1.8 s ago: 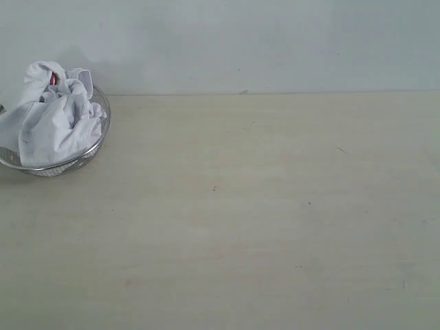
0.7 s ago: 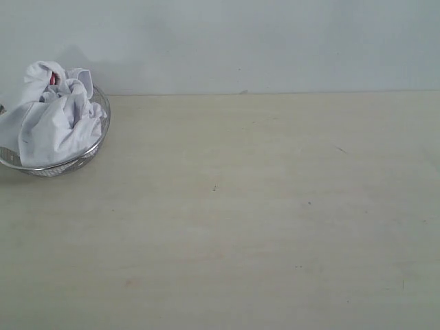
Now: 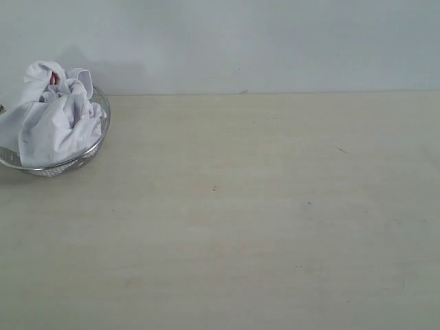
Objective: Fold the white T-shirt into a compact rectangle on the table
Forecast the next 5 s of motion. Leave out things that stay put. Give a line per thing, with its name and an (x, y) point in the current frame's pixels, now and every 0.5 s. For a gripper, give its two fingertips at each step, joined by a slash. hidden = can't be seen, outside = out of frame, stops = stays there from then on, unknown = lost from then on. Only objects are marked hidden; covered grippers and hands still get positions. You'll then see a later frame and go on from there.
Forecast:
white T-shirt with red lettering: (54, 118) (54, 118) (54, 118) (54, 118) (53, 119) (49, 119) (47, 120) (46, 123) (45, 131) (46, 125) (47, 124)
robot's left gripper: outside outside outside (40, 16)/(69, 26) (55, 61)/(82, 73) (48, 64)/(73, 81) (38, 50)/(65, 68) (34, 74)/(62, 89) (55, 98)/(67, 103) (52, 80)/(54, 81) (19, 14)/(22, 15)

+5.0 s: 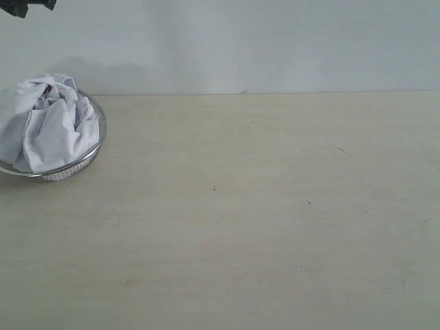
white T-shirt with red lettering: (47, 124) (47, 124) (46, 126) (45, 119) (43, 88) (55, 40) (75, 30) (103, 31) (104, 31) (88, 41) (104, 43)
robot's left gripper: (19, 14)/(22, 15) (13, 52)/(51, 68) (21, 84)/(54, 97) (37, 101)/(41, 102) outside/(4, 13) outside outside outside outside outside outside

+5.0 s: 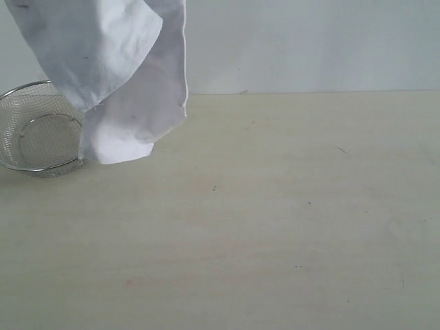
white T-shirt with red lettering: (104, 43) (104, 45) (107, 53) (109, 62) (127, 62) (136, 62) (135, 62) (137, 60) (138, 60) (142, 59) (137, 62)
robot's right gripper: outside outside outside outside (266, 33)/(271, 32) (217, 69)/(263, 62) (179, 78)/(226, 66) (197, 71)/(242, 56) (185, 80)/(230, 64) (174, 79)/(205, 68) (190, 72)/(190, 72)

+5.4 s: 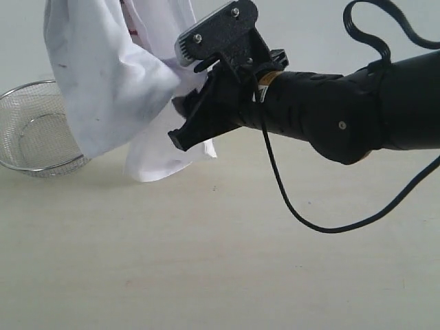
white T-shirt with red lettering: (129, 67) (131, 65) (136, 65) (148, 65) (194, 126) (240, 187) (246, 206) (235, 196) (230, 191) (227, 189) (225, 193)
robot's left gripper: outside outside outside outside outside outside (163, 37)/(165, 36) (197, 77)/(199, 76) (204, 103)/(206, 103) (216, 129)/(218, 129) (211, 122)/(213, 122)
robot's right gripper: (177, 106)/(210, 82) (179, 120)/(212, 91) (193, 97)/(210, 84) (221, 37)/(221, 36) outside outside (294, 32)/(294, 32) (264, 9)/(265, 9) outside outside (238, 15)/(238, 15)

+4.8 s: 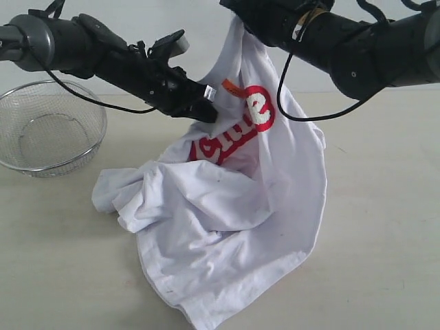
white T-shirt with red lettering: (225, 190) (223, 196) (223, 200) (223, 202) (225, 200) (224, 199) (224, 198) (224, 197) (224, 196) stops
robot's left gripper: (214, 117)/(216, 117) (206, 110)/(208, 110) (205, 124)/(206, 125) (187, 130)/(189, 130) (187, 123)/(189, 124) (203, 92)/(205, 92) (210, 139)/(212, 139) (196, 148)/(197, 149) (181, 125)/(183, 126) (172, 85)/(174, 85) (236, 127)/(238, 128)
robot's right gripper: (240, 7)/(240, 7) (241, 33)/(241, 34) (250, 56)/(250, 56) (252, 61)/(252, 61) (270, 55)/(270, 55) (282, 65)/(282, 65) (287, 45)/(287, 45) (287, 58)/(287, 58) (276, 69)/(305, 69) (300, 58)/(327, 60) (295, 61)/(320, 62)

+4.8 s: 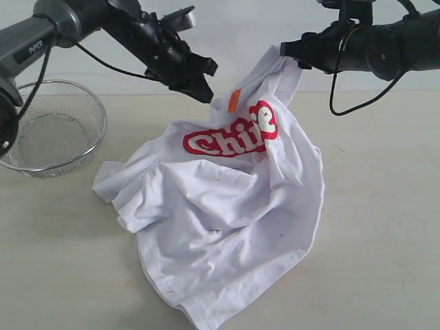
robot's left gripper: (211, 98)/(212, 98) (249, 141)/(250, 142) (228, 134)/(230, 135) (197, 126)/(199, 127) (197, 124)/(199, 125) (180, 118)/(182, 119) (160, 105)/(162, 105) (162, 92)/(164, 92) (131, 95)/(133, 95) (70, 106)/(72, 107) (32, 151)/(35, 152)
robot's right gripper: (297, 55)/(323, 56) (295, 64)/(320, 65) (294, 62)/(318, 65) (289, 65)/(314, 67) (287, 65)/(314, 61) (317, 77)/(347, 74) (277, 117)/(297, 119) (247, 163)/(247, 164) (213, 254)/(214, 254) (217, 286)/(218, 286) (236, 304)/(237, 304)

